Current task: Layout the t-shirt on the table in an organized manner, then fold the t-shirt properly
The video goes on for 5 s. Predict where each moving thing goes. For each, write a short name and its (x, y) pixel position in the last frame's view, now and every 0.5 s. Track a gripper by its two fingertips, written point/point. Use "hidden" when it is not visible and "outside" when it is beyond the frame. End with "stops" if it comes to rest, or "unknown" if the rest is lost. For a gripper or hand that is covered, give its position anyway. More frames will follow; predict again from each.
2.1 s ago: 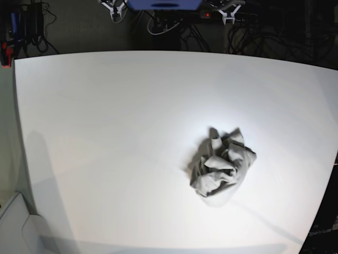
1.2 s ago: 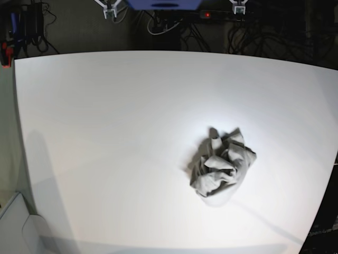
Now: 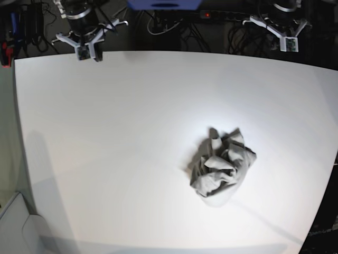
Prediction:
grey t-shirt: (222, 166) (222, 166) (222, 166) (222, 166) (222, 166) (222, 166) (222, 166) (222, 166) (223, 166) (218, 166) (206, 165)
robot's left gripper: (270, 48)/(270, 48) (275, 96)/(275, 96) (285, 119)/(267, 120) (308, 124)/(288, 128) (323, 114)/(305, 120) (323, 113)/(304, 118) (323, 113)/(304, 119) (323, 113)/(304, 119) (323, 113)/(304, 119) (323, 113)/(304, 119) (317, 106)/(299, 113)
robot's right gripper: (101, 60)/(101, 60) (110, 118)/(110, 118) (137, 166)/(127, 171) (196, 160)/(183, 169) (211, 154)/(196, 164) (209, 159)/(194, 168) (222, 149)/(208, 160) (222, 154)/(209, 165) (216, 154)/(203, 165) (215, 169)/(215, 169) (203, 182)/(203, 182)

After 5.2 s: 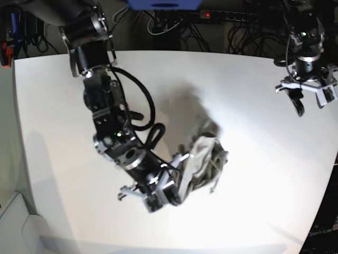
grey t-shirt: (201, 164) (159, 197) (120, 217) (96, 189) (91, 169) stops
robot's left gripper: (317, 107)/(299, 114) (317, 103)/(299, 109) (318, 102)/(300, 108) (320, 105)/(302, 110) (319, 110)/(300, 116) (273, 159)/(251, 161) (210, 182)/(191, 181) (175, 175)/(157, 171) (168, 169)/(150, 165) (169, 171)/(151, 167) (162, 170)/(154, 168)
robot's right gripper: (178, 202)/(177, 203) outside outside outside outside (76, 206)/(62, 208) (73, 172)/(59, 174) (80, 172)/(66, 173) (84, 164)/(70, 166) (85, 159)/(71, 161) (86, 152)/(73, 154)

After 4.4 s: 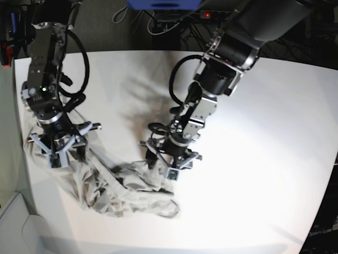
grey t-shirt: (91, 168) (91, 168) (91, 168) (92, 168) (92, 168) (92, 168) (92, 168) (92, 168) (92, 168) (97, 165) (139, 162)
robot's left gripper: (168, 171)/(151, 167) (165, 170)/(154, 168) (153, 165)/(152, 164) (180, 195)/(180, 194) (201, 195)/(200, 195) (180, 180)/(155, 178) (160, 176)/(136, 168) (169, 169)/(146, 161) (160, 168)/(158, 168) (161, 184)/(160, 184) (251, 229)/(249, 229)
robot's right gripper: (85, 160)/(71, 162) (86, 152)/(73, 154) (87, 146)/(74, 149) (89, 146)/(75, 148) (105, 145)/(92, 148) (109, 144)/(95, 147) (108, 144)/(95, 147) (107, 146)/(93, 149) (107, 146)/(93, 149) (106, 146)/(92, 149) (106, 152)/(93, 155)

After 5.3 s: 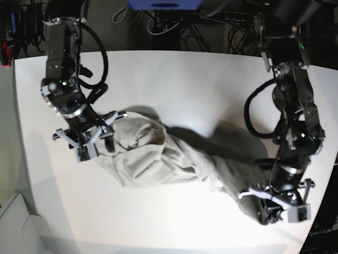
grey t-shirt: (177, 161) (180, 152) (188, 147) (191, 145) (191, 145) (191, 145) (191, 143) (188, 128) (186, 114) stops
robot's left gripper: (265, 220)/(264, 221) (296, 145)/(295, 146) (300, 108)/(299, 108) (306, 95)/(288, 102) (312, 103)/(293, 110) (316, 90)/(298, 98) (319, 95)/(301, 103) (317, 116)/(299, 126) (281, 145)/(261, 152) (261, 143)/(244, 152) (250, 141)/(244, 144)
robot's right gripper: (113, 150)/(99, 154) (124, 145)/(110, 149) (132, 140)/(119, 145) (157, 135)/(137, 145) (194, 134)/(176, 148) (207, 136)/(191, 149) (199, 131)/(192, 137) (201, 94)/(201, 94) (186, 68)/(184, 70) stops

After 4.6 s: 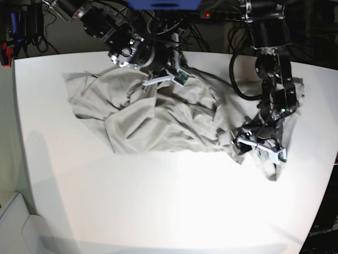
grey t-shirt: (186, 113) (184, 113) (183, 113) (186, 108) (190, 104) (190, 104) (190, 104) (190, 104) (190, 115) (190, 128) (175, 143)
robot's left gripper: (255, 144)/(237, 152) (248, 143)/(247, 143) (274, 131)/(273, 131) (296, 90)/(295, 90) (298, 75)/(279, 80) (308, 76)/(285, 81) (307, 73)/(284, 77) (306, 72)/(283, 77) (307, 80)/(284, 85) stops
robot's right gripper: (185, 68)/(184, 70) (185, 69)/(184, 71) (184, 75)/(182, 77) (184, 75)/(183, 78) (187, 86)/(186, 88) (183, 90)/(181, 92) (184, 117)/(176, 128) (185, 112)/(173, 127) (174, 133)/(173, 134) (172, 215)/(172, 216) (154, 224)/(141, 232)

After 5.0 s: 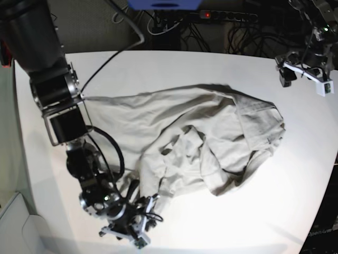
grey t-shirt: (175, 143) (175, 143) (175, 143) (176, 142) (184, 136) (193, 123) (194, 118) stops
robot's left gripper: (307, 79)/(284, 84) (299, 115)/(278, 124) (284, 108)/(266, 119) (263, 114)/(262, 115) (275, 105)/(274, 105) (281, 53)/(280, 53) (283, 42)/(274, 47) (285, 54)/(273, 62) (296, 79)/(289, 85) (299, 97)/(292, 103) (234, 125)/(223, 127)
robot's right gripper: (154, 224)/(141, 232) (147, 176)/(127, 190) (135, 150)/(115, 164) (128, 147)/(107, 160) (130, 148)/(109, 161) (132, 148)/(111, 161) (146, 133)/(126, 148) (147, 132)/(127, 147) (186, 121)/(170, 140) (176, 120)/(160, 138) (139, 133)/(120, 148)

